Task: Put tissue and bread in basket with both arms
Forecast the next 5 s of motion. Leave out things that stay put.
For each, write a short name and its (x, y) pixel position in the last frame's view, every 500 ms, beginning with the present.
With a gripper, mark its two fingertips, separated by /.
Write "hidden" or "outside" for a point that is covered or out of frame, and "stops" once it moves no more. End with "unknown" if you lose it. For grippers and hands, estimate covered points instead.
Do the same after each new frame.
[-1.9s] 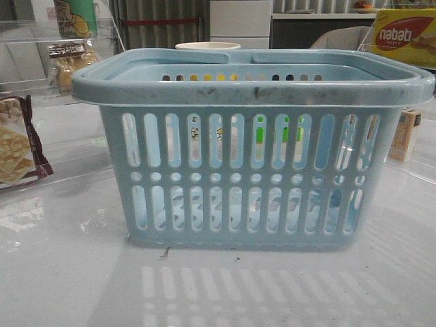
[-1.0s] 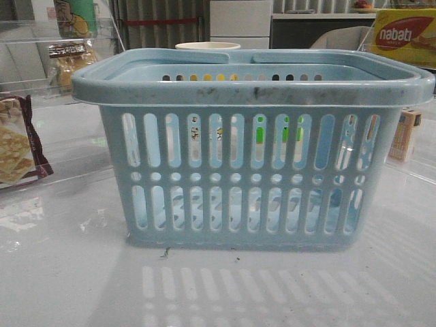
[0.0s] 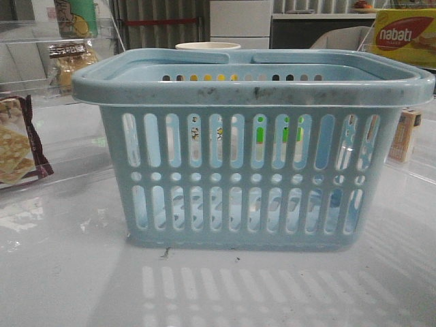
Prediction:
black tissue pack: hidden hidden hidden hidden hidden hidden hidden hidden (295, 78) (285, 193) (298, 213)

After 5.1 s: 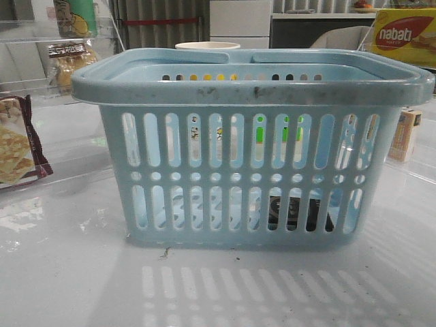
bread in clear wrapper: (72, 66) (72, 66) (72, 66) (72, 66) (74, 65) (63, 27) hidden (199, 37) (214, 126) (214, 161) (211, 177)
left gripper: outside outside (0, 29)/(26, 27) (33, 53)/(78, 53) (56, 65)/(90, 65) outside outside (200, 20)/(221, 10) (196, 46)/(230, 51) outside outside

